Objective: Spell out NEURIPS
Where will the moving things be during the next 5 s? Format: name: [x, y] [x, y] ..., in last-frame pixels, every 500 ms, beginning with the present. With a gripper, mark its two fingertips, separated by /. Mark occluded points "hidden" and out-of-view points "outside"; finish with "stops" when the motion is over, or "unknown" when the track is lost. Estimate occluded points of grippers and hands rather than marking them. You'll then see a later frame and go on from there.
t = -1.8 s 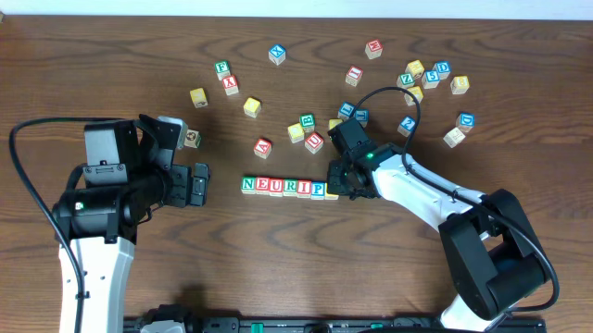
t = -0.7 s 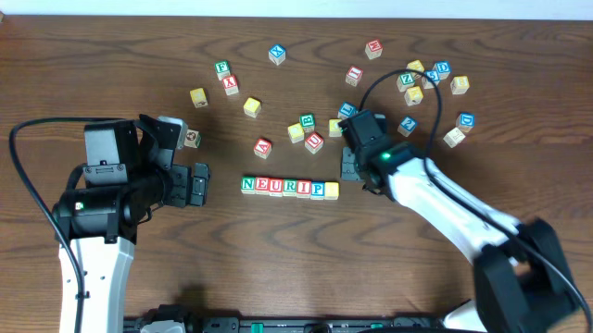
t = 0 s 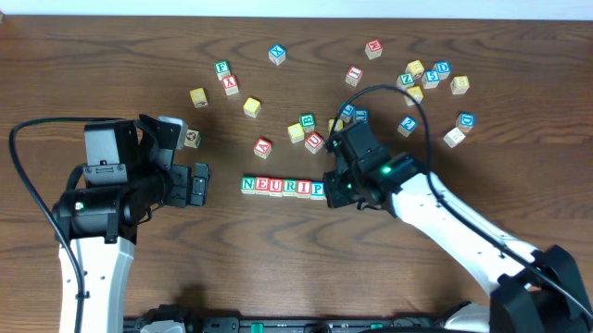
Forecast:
right gripper: [335, 195]/[333, 189] [325, 202]/[322, 195] [319, 205]/[315, 199] [318, 205]/[314, 199] stops

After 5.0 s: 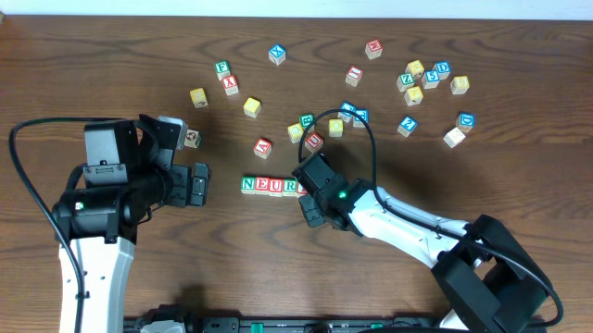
left gripper: [202, 180]/[201, 189] [202, 180]/[201, 189] [202, 180]/[201, 189] [202, 180]/[201, 189] [202, 180]/[201, 189] [202, 180]/[201, 189] [202, 180]/[201, 189] [202, 180]/[201, 189] [192, 180]/[211, 195] [182, 179]/[222, 201] [176, 177]/[229, 202]
right gripper: [314, 203]/[310, 199] [314, 203]/[310, 198] [314, 203]/[310, 198] [314, 208]/[310, 203] [313, 217]/[310, 212] [326, 223]/[322, 217] [343, 217]/[340, 211] [359, 212]/[358, 204] stops

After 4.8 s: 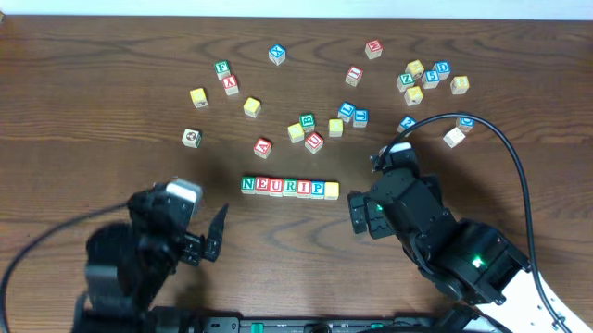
right gripper: [359, 212]/[358, 204] [359, 211]/[357, 204] [359, 211]/[357, 203] [359, 211]/[357, 203] [359, 211]/[357, 203] [352, 178]/[378, 167] [377, 168]/[435, 151] [407, 184]/[474, 165] [409, 191]/[469, 177] [410, 192]/[469, 182] [410, 192]/[469, 182]

